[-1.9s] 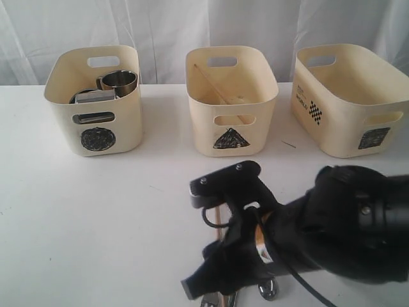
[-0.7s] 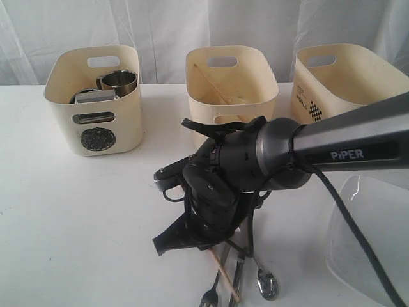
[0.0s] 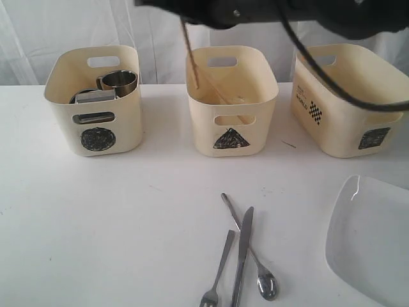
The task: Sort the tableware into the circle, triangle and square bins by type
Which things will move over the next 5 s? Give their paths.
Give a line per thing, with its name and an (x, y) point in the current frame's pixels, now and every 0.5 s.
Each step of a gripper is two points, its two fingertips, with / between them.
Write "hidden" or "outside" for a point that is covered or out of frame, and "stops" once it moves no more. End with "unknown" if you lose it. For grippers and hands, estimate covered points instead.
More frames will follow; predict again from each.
wooden chopstick: (183, 24) (229, 18) (233, 52) (236, 85) (238, 106) stops
metal knife: (243, 258) (243, 258) (243, 258) (243, 258) (243, 258) (243, 258) (243, 258) (240, 258) (225, 257) (224, 179) (226, 82)
robot's right gripper: (175, 3)/(180, 3) outside (212, 57)/(232, 57) (253, 49)/(272, 49) (247, 236)/(247, 236) (211, 284)/(224, 281) (222, 276)/(255, 273) (219, 278)/(246, 276) (222, 268)/(230, 266) (220, 258)/(227, 256) (192, 156)/(199, 156)

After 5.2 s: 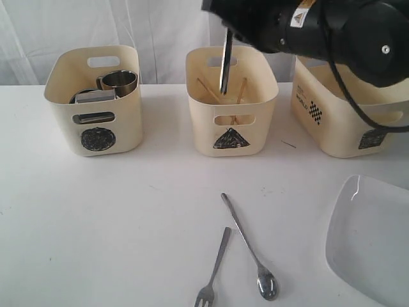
metal knife: (228, 44) (230, 71) (220, 109) (219, 118) (219, 118) (219, 118) hidden hidden (219, 118) stops
long metal spoon: (252, 251) (252, 251) (252, 251) (252, 251) (253, 250) (255, 249) (242, 213) (234, 138) (235, 27) hidden hidden
robot's right gripper: (227, 18)/(234, 20) (227, 41)/(238, 41) (237, 47)/(255, 46) (259, 208)/(260, 207) (240, 258)/(265, 249) (256, 265)/(259, 264) (244, 230)/(246, 229) (226, 152)/(228, 151) (233, 27)/(236, 26) (233, 63)/(249, 58) (188, 215)/(206, 214)

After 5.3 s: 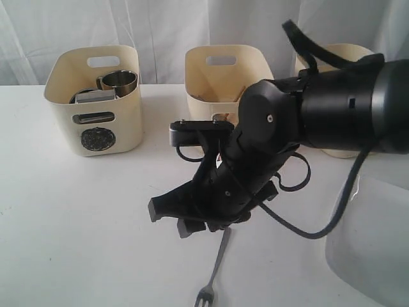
metal fork: (215, 271) (213, 270) (225, 271) (215, 237) (199, 195) (191, 141) (204, 109) (214, 83) hidden hidden hidden
white square plate: (391, 244) (391, 244) (391, 244) (391, 244) (391, 244) (391, 244) (391, 244) (391, 244) (391, 244) (391, 244) (376, 251)
robot's right gripper: (179, 230)/(206, 225) (197, 294)/(237, 291) (209, 296)/(238, 293) (224, 288)/(228, 287) (213, 260)/(216, 259) (190, 74)/(194, 74) (217, 33)/(220, 32) (213, 51)/(227, 47) (366, 100)/(366, 100) outside outside

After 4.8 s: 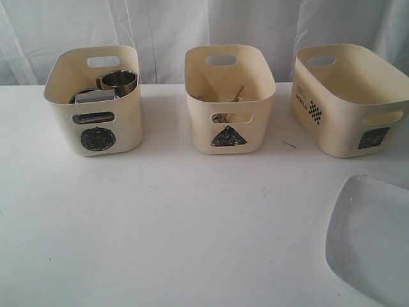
white square plate: (391, 244) (354, 262) (317, 279) (303, 266) (295, 246) (285, 228) (273, 200) (274, 134) (306, 48) (351, 42) (377, 54)
robot's right gripper: outside (391, 246)/(402, 243) (376, 280)/(377, 277) (370, 262)/(372, 262) (352, 202)/(357, 201) (336, 167)/(338, 166) (328, 145)/(330, 144) (339, 69)/(341, 69) outside outside outside

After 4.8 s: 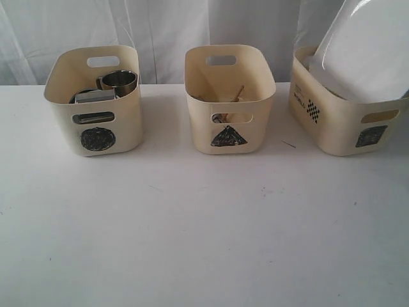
white square plate: (378, 38) (371, 65) (366, 75) stops

